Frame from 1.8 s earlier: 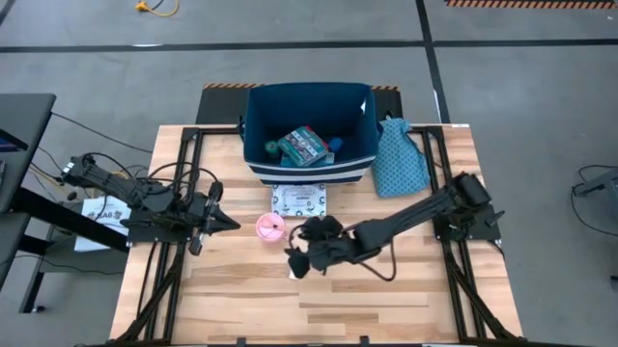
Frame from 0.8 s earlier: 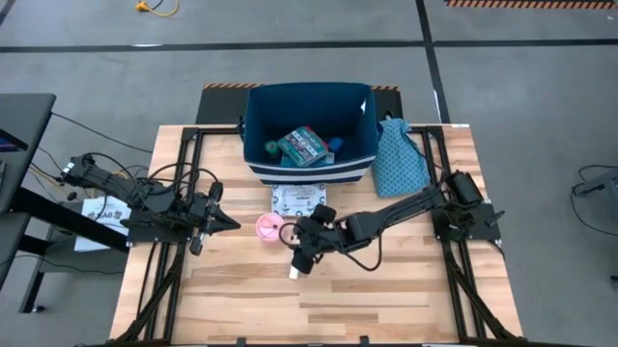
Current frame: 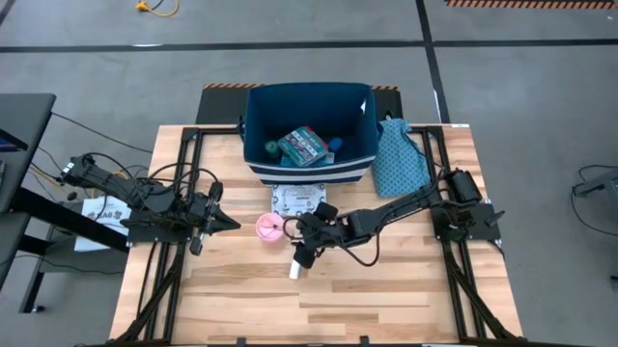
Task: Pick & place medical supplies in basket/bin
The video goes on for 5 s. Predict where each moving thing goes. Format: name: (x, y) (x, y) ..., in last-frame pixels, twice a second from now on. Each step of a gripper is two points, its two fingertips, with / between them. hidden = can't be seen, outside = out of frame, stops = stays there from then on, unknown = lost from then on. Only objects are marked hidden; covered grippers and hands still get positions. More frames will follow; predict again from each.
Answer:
clear cup with pink lid: (270, 227) (270, 227) (270, 227) (270, 227) (270, 227) (270, 227) (271, 228) (272, 230) (271, 225) (278, 218) (275, 195)
robot's left gripper: (240, 226)/(240, 226) (240, 226)/(240, 226) (240, 226)/(240, 226) (240, 226)/(240, 226) (240, 227)/(240, 227) (240, 227)/(240, 227) (240, 227)/(240, 227) (240, 227)/(240, 227) (240, 227)/(240, 227) (241, 226)/(241, 226) (243, 197)/(243, 197)
robot's right gripper: (292, 242)/(301, 226) (290, 240)/(298, 224) (290, 240)/(296, 224) (286, 245)/(291, 229) (285, 239)/(290, 225) (287, 237)/(288, 236) (287, 240)/(287, 239) (279, 233)/(279, 233) (274, 218)/(274, 218) (273, 198)/(273, 198) (276, 178)/(276, 178)

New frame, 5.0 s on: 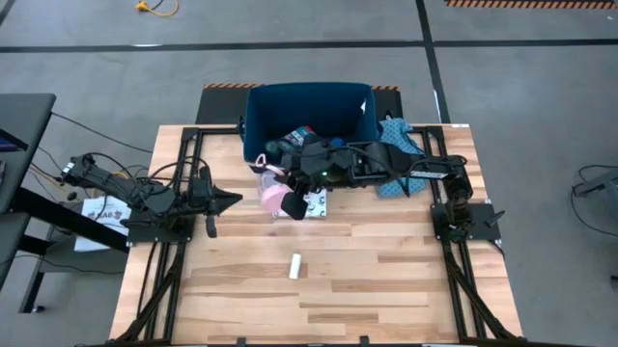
clear cup with pink lid: (275, 195) (286, 174) (297, 135) (308, 111) (314, 131) (310, 128) stops
robot's right gripper: (276, 178)/(276, 178) (284, 146)/(284, 146) (308, 87)/(308, 87) (309, 90)/(309, 90) (306, 117)/(306, 117) (308, 129)/(308, 129) (306, 131)/(307, 124) (309, 126)/(313, 111) (334, 137)/(338, 123) (335, 199)/(333, 182) (325, 239)/(317, 225)

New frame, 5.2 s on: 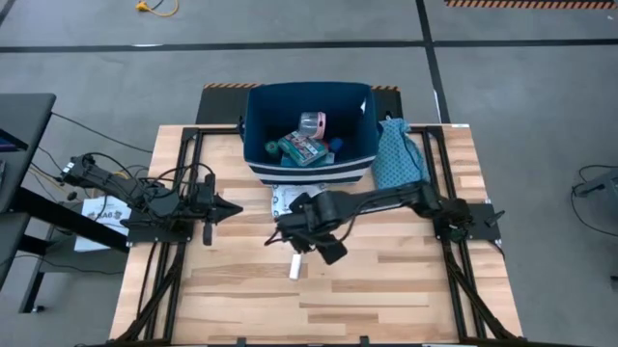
small white roll: (295, 266) (295, 266) hidden hidden hidden hidden (267, 208) (273, 120) (270, 113) (271, 122) (270, 123)
robot's left gripper: (243, 209)/(243, 209) (243, 211)/(243, 211) (242, 216)/(242, 216) (241, 221)/(241, 221) (241, 222)/(241, 222) (241, 221)/(241, 221) (242, 219)/(242, 219) (243, 214)/(243, 214) (243, 204)/(243, 204) stops
robot's right gripper: (319, 241)/(311, 228) (303, 257)/(294, 245) (292, 274)/(281, 264) (298, 269)/(287, 261) (299, 266)/(297, 262) (288, 263)/(288, 261) (265, 214)/(265, 211) (269, 122)/(270, 120) (267, 115)/(268, 113) (269, 125)/(270, 123) (267, 127)/(270, 123)

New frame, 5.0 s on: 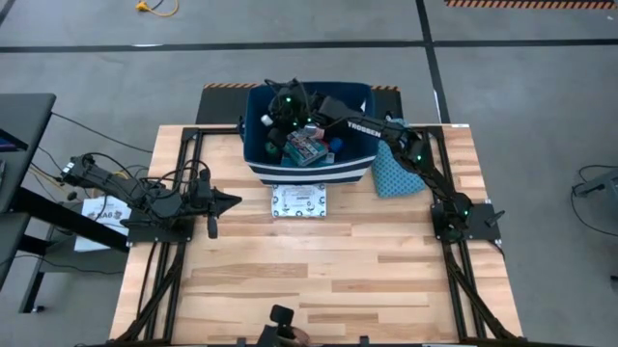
small white roll: (270, 123) (269, 141) stops
robot's right gripper: (267, 127)/(270, 123) (268, 130)/(275, 119) (293, 120)/(297, 109) (342, 165)/(346, 155) (378, 198)/(381, 190) (338, 210)/(342, 208) (324, 208)/(330, 207) (323, 203)/(330, 202) stops

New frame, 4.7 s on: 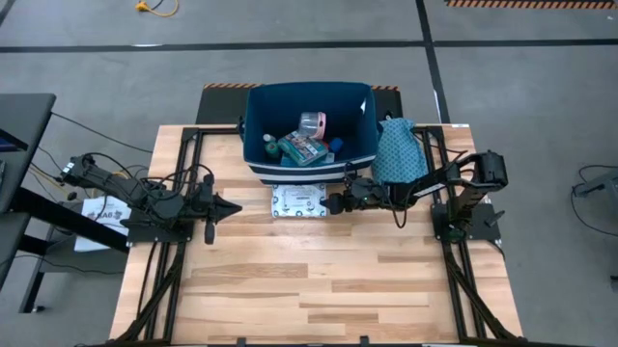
white patterned packet: (298, 200) (298, 200) (297, 200) (293, 200) (290, 200) (291, 209) (289, 219) (281, 221) (271, 202) (286, 153) (318, 92)
robot's right gripper: (321, 202)/(328, 201) (323, 203)/(330, 201) (318, 202)/(325, 200) (306, 207)/(313, 205) (309, 203)/(309, 203) (308, 215)/(308, 215) (295, 226)/(295, 226) (280, 221)/(280, 221) (268, 202)/(268, 202) (272, 129)/(272, 129) (314, 79)/(314, 79)

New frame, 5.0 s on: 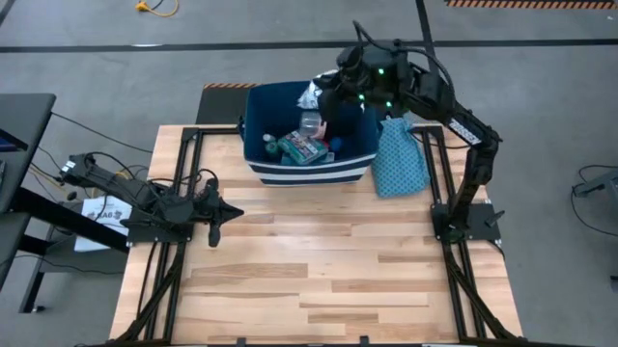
white patterned packet: (318, 92) (325, 114) (333, 136) (334, 142) (335, 146) stops
robot's left gripper: (244, 213)/(244, 213) (256, 220)/(256, 220) (263, 225)/(263, 225) (264, 227)/(264, 227) (264, 227)/(264, 227) (262, 230)/(262, 230) (233, 226)/(233, 226) (216, 241)/(216, 241) (219, 234)/(219, 234) (241, 247)/(241, 247) (240, 257)/(240, 257)
robot's right gripper: (314, 79)/(314, 79) (317, 107)/(317, 107) (318, 127)/(318, 127) (317, 131)/(319, 129) (317, 128)/(326, 119) (320, 127)/(330, 116) (331, 164)/(334, 147) (353, 196)/(352, 175) (394, 217)/(386, 199) (395, 225)/(387, 210) (389, 221)/(384, 206)

